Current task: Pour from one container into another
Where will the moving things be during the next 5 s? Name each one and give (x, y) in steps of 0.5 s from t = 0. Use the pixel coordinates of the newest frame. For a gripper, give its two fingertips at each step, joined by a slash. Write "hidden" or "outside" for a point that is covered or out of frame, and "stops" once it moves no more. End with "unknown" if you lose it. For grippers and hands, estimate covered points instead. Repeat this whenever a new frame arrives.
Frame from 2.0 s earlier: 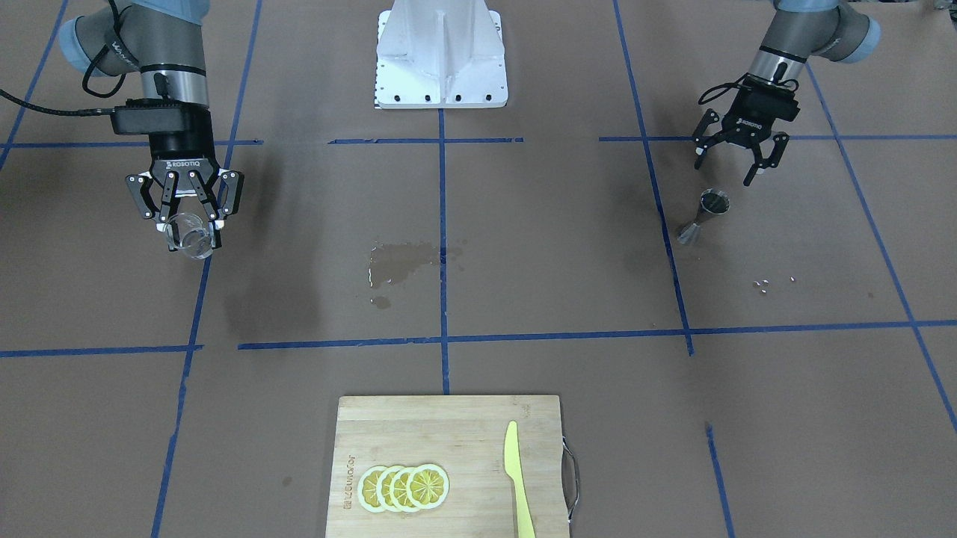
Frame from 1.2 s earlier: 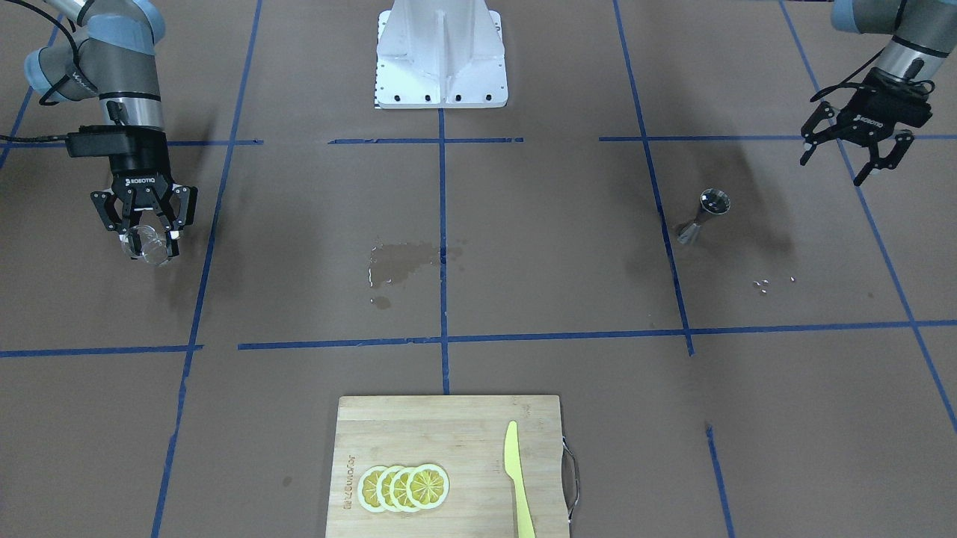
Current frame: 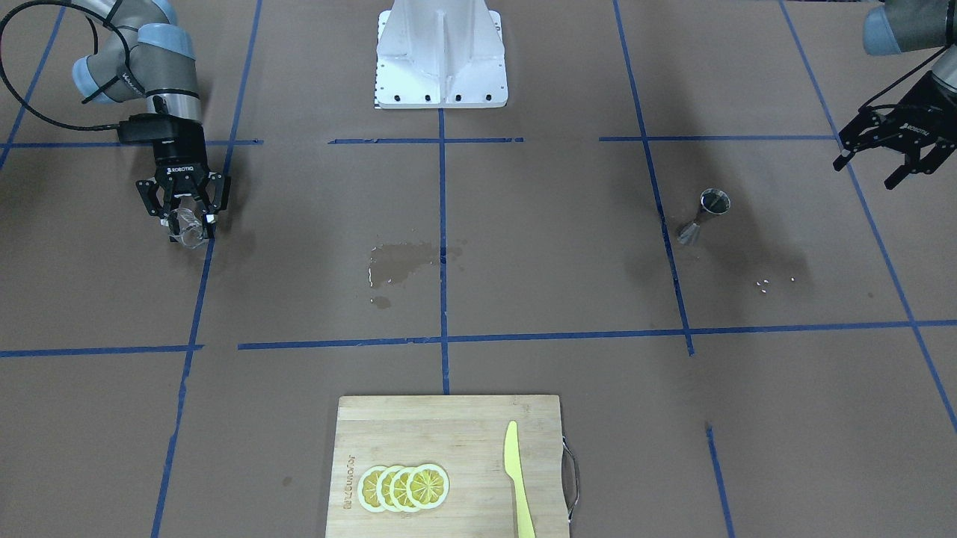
robot's left gripper: (886, 187)/(838, 170) (885, 187)/(837, 169) (886, 187)/(837, 170) (886, 187)/(838, 170) (888, 187)/(839, 170) (890, 187)/(840, 170) (890, 187)/(841, 170) (891, 187)/(842, 171) (893, 185)/(845, 169) (922, 186)/(871, 171) (953, 170)/(902, 152)
robot's right gripper: (205, 242)/(177, 244) (210, 245)/(182, 247) (207, 247)/(178, 249) (205, 248)/(175, 250) (214, 243)/(166, 246) (208, 237)/(156, 241) (200, 215)/(149, 223) (179, 196)/(128, 205) (99, 198)/(45, 206) outside outside

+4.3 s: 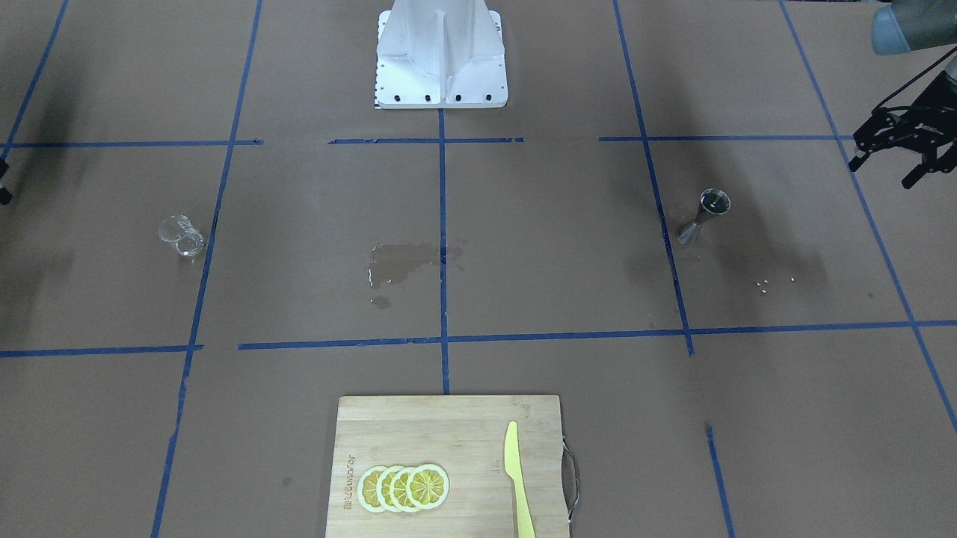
robot's left gripper: (904, 186)/(854, 171) (954, 179)/(902, 162) (950, 156)/(900, 137) outside/(917, 129) outside outside outside outside outside stops
robot's right gripper: (8, 201)/outside outside outside outside outside outside outside outside outside stops

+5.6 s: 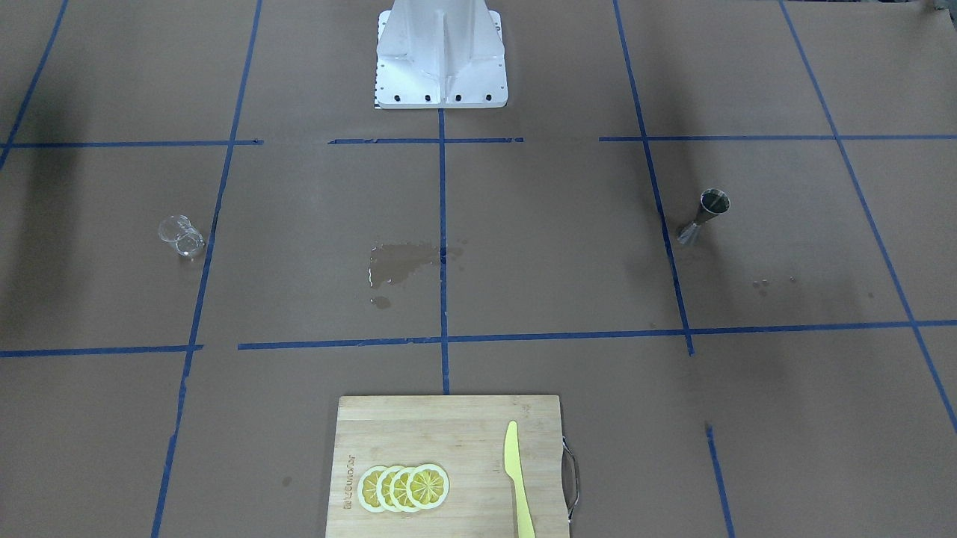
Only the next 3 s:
robot's left gripper: outside outside outside outside outside/(951, 136) stops

